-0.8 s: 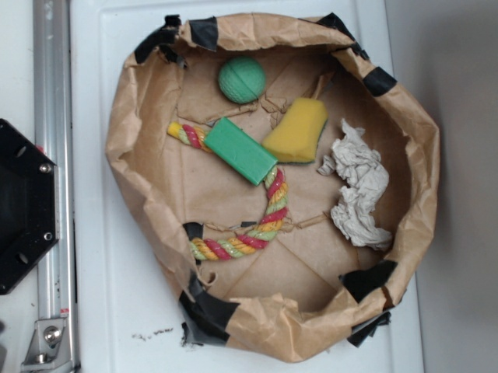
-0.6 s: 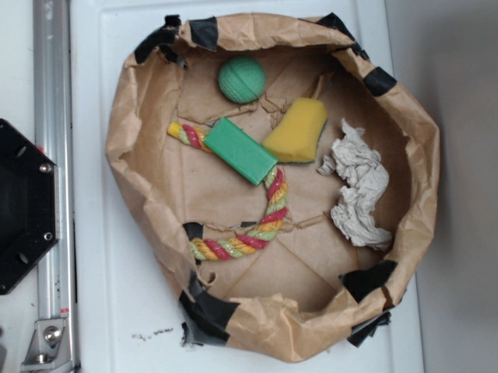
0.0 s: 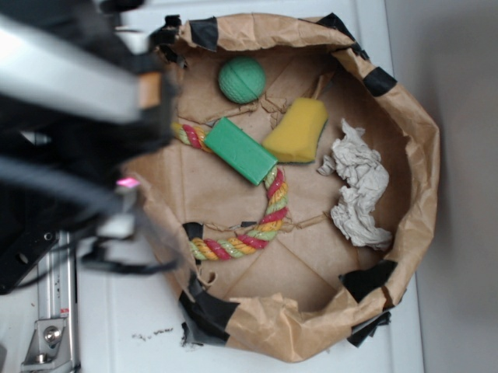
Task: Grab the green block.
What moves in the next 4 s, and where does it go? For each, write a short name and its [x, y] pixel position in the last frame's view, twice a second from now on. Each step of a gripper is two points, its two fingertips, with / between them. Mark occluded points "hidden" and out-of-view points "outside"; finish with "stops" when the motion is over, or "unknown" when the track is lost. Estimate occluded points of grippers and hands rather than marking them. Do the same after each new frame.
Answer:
green block: [240, 151] [240, 151] [239, 151] [226, 172] hidden [224, 176] [226, 173] [248, 165] [259, 180]
green ball: [241, 79] hidden hidden hidden [279, 117] hidden hidden hidden hidden
yellow sponge: [297, 132] [297, 132] [296, 131] [315, 147] [313, 145] [313, 145] [313, 145] [313, 145] hidden
black robot gripper: [128, 105]/[109, 175] [232, 101]/[206, 155] [264, 98]/[238, 152] [267, 136]/[246, 193] [241, 149]/[222, 204] [242, 149]/[220, 195] [242, 152]/[227, 189] [257, 146]/[246, 184] [266, 159]/[257, 202]

